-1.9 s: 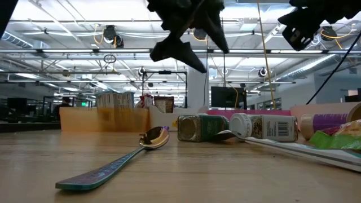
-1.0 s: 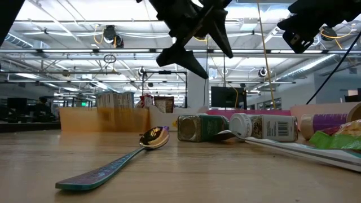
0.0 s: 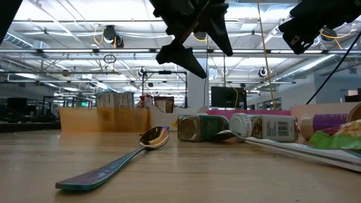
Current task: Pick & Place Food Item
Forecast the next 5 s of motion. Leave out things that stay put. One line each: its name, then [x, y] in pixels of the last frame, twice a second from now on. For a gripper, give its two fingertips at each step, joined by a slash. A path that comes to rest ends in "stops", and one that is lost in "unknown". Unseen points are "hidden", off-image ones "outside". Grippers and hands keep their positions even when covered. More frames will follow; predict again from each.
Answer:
green-label spice jar: [203, 128] [203, 128] [203, 128] [203, 128] [203, 128] [212, 128] [223, 129] [222, 129] [222, 129] [217, 128] [213, 127]
silver utensil: [293, 149] [293, 149] [293, 149] [293, 149] [293, 149] [297, 149] [303, 149] stops
robot's left gripper: [204, 75]/[228, 53] [216, 68]/[239, 45] [204, 77]/[233, 50] [192, 96]/[222, 78] [185, 124]/[219, 114] [201, 127]/[237, 113] [193, 126]/[229, 116] [190, 137]/[227, 129] [179, 140]/[216, 134] [179, 140]/[208, 137] [185, 140]/[205, 137]
robot's right gripper: [289, 17]/[280, 30] [290, 21]/[281, 34] [290, 23]/[281, 35] [291, 24]/[282, 36] [292, 28]/[283, 40] [293, 29]/[284, 40] [293, 29]/[284, 41] [293, 31]/[284, 42] stops

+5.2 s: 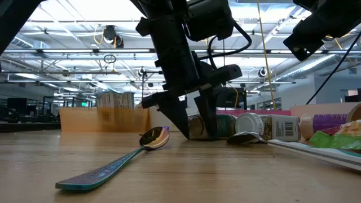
green-label spice jar: [213, 127] [214, 101] [215, 56] [209, 11] [199, 12] [195, 17] [196, 21] [198, 21] [199, 21] [200, 23] [201, 27]
robot's left gripper: [185, 140]/[205, 137] [185, 126]/[203, 119] [191, 67]/[205, 52] [190, 19]/outside [180, 28]/[182, 9] [176, 35]/[177, 19] [180, 37]/[182, 22] [183, 36]/[185, 21] [181, 36]/[183, 22] [180, 40]/[183, 21] [179, 43]/[184, 18]
robot's right gripper: [294, 33]/[285, 44] [294, 32]/[285, 43] [285, 5]/[276, 18] outside outside outside/[194, 12] [200, 7]/[199, 28] [200, 7]/[199, 28] [200, 11]/[200, 26] [203, 13]/[202, 28] [204, 17]/[203, 31]

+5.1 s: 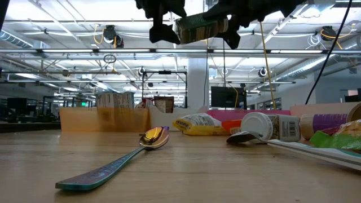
green-label spice jar: [201, 28] [205, 33] [205, 31] [204, 25] [204, 25] [204, 23] [206, 15] [206, 11] [206, 11] [208, 5] [209, 8]
robot's left gripper: [179, 43]/[183, 16] [183, 29]/[186, 2] [190, 29]/[193, 4] [194, 40]/[198, 15] [194, 35]/[196, 21] [193, 32]/[195, 17] [199, 23]/[201, 9] [198, 22]/[201, 8] [199, 21]/[201, 7] [200, 24]/[203, 1] [192, 12]/outside
robot's right gripper: [204, 19]/[203, 33] [207, 24]/[206, 38] [207, 24]/[206, 37] [206, 17]/[204, 31] [206, 16]/[204, 32] [211, 7]/[207, 24] [209, 0]/[206, 18] [209, 2]/[206, 18] outside/[207, 14] outside/[207, 9] [212, 1]/[209, 15]

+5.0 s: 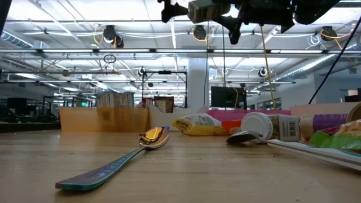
green-label spice jar: [209, 8] [196, 19] [179, 43] [173, 65] [179, 82] [195, 99] [195, 102] [195, 112] stops
robot's left gripper: [192, 12]/outside outside outside outside outside outside [151, 3]/outside [153, 8]/outside stops
robot's right gripper: [212, 1]/[209, 15] [201, 9]/[200, 20] [179, 34]/[180, 42] [174, 58]/[176, 64] [177, 78]/[179, 81] [195, 96]/[196, 97] [194, 100]/[195, 99] [195, 108]/[195, 107] [197, 112]/[197, 111] [196, 114]/[196, 112] [195, 110]/[196, 109]

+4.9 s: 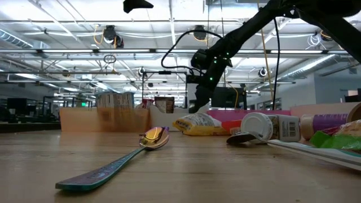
robot's left gripper: [153, 7]/outside [153, 7]/outside [154, 6]/outside [140, 12]/outside [143, 22]/outside [145, 46]/[150, 13] [153, 65]/[155, 28] [173, 96]/[191, 59] [183, 112]/[201, 87] [177, 102]/[195, 87] [169, 107]/[187, 94]
robot's right gripper: [195, 112]/[196, 110] [193, 94]/[195, 93] [182, 54]/[186, 59] [166, 34]/[169, 45] [165, 13]/[165, 28] [202, 16]/[203, 33] [209, 3]/[211, 25] outside/[211, 18] outside/[225, 2] outside/[227, 15] [227, 1]/[228, 17]

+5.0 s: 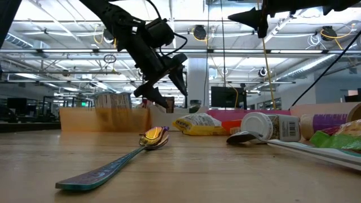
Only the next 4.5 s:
yellow and white snack bag: [200, 125] [201, 125] [202, 125] [203, 125] [204, 125] [205, 121] [207, 114] [200, 92] [192, 66] [183, 39]
small orange packet: [234, 127] [234, 127] [235, 127] [236, 127] [237, 127] [239, 127] stops
robot's left gripper: [169, 107]/[187, 94] [171, 117]/[190, 107] [178, 123]/[197, 111] [183, 118]/[198, 108] [188, 121]/[198, 115] [194, 118]/[196, 116] [198, 101]/[198, 101] [193, 52]/[193, 52] [188, 18]/[188, 18] [182, 16]/[182, 16]
robot's right gripper: [227, 1]/[228, 17] [227, 4]/[228, 20] [227, 6]/[228, 22] [227, 8]/[228, 24] [227, 9]/[228, 25] [227, 10]/[229, 26] [227, 10]/[229, 26] [230, 5]/[229, 24] [222, 4]/[219, 26] [210, 19]/[208, 42]

